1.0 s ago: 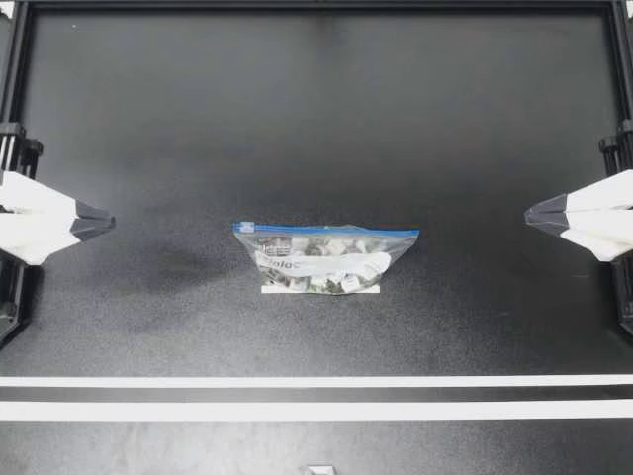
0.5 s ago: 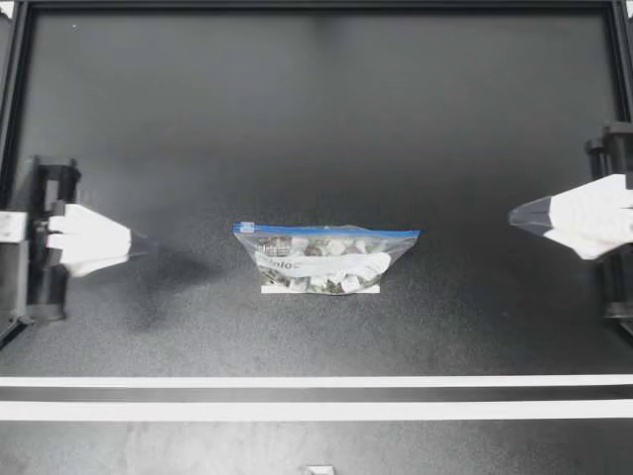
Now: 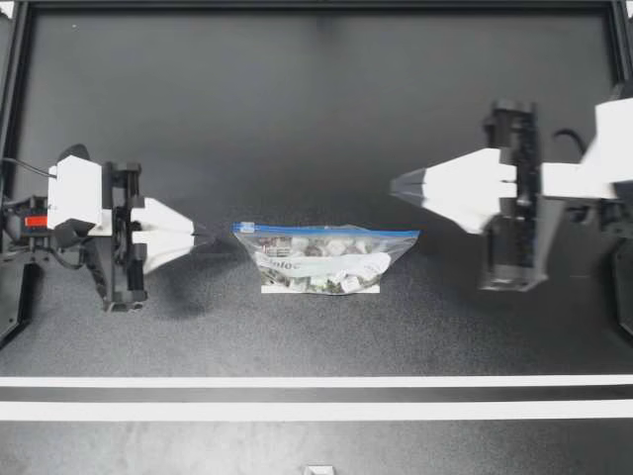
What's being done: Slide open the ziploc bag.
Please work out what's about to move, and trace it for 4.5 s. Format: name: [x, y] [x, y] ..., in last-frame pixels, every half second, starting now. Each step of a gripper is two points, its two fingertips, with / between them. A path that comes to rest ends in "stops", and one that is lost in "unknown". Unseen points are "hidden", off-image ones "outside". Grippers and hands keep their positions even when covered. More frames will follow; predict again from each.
small pale blue zipper slider: [247, 227] [247, 227] [249, 229] [250, 232] [253, 235] [274, 240] [345, 239] [395, 235] [400, 237] [397, 243]
left gripper: [214, 236]/[214, 240] [232, 217]/[235, 256] [239, 226]/[240, 249] [245, 236]/[245, 241] [246, 237]/[246, 242] [247, 239]/[247, 245] [243, 242]/[243, 247] [238, 238]/[238, 248] [234, 224]/[238, 258] [233, 214]/[236, 249]
right gripper: [391, 184]/[391, 192] [308, 175]/[306, 196] [276, 191]/[274, 216] [245, 208]/[243, 237] [249, 218]/[248, 243] [270, 236]/[270, 244] [340, 235]/[340, 243] [391, 231]/[391, 239] [396, 231]/[396, 243] [388, 222]/[389, 243]

